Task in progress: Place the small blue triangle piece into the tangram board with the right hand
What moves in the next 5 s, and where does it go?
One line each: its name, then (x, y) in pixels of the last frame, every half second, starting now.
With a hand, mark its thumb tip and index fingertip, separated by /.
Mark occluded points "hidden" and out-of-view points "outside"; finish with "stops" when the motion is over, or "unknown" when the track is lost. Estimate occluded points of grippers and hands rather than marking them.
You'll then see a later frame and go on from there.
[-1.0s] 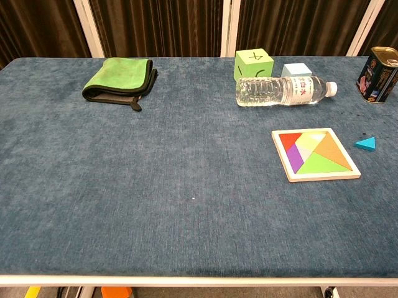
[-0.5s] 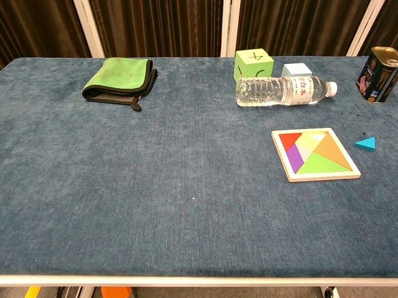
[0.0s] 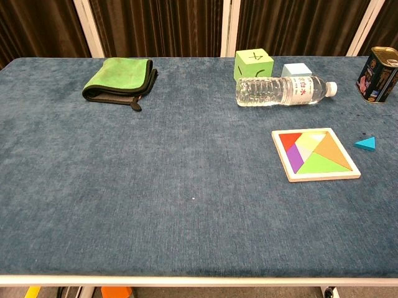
small blue triangle piece: (367, 144) (367, 144) (367, 144) (367, 144) (367, 144) (367, 144) (368, 145) (366, 132) (346, 122) (340, 127) (323, 131)
right robot hand: outside outside (395, 161)/(360, 111) (376, 156)/(351, 126) (374, 154)/(356, 134) (374, 152)/(360, 138) (374, 153)/(363, 140) (373, 140)/(361, 128) (353, 128)/(341, 117) (346, 132)/(335, 122) (326, 137)/(320, 127)

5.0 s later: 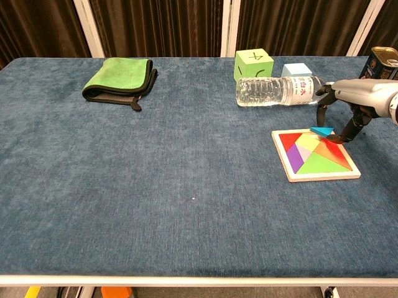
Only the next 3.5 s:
right robot hand: (326, 137)/(320, 127) (323, 138)/(317, 128) (321, 140)/(313, 129) (320, 139)/(313, 129) (321, 139)/(314, 129) (323, 139)/(312, 123) (329, 132)/(307, 93) (335, 124)/(312, 81)

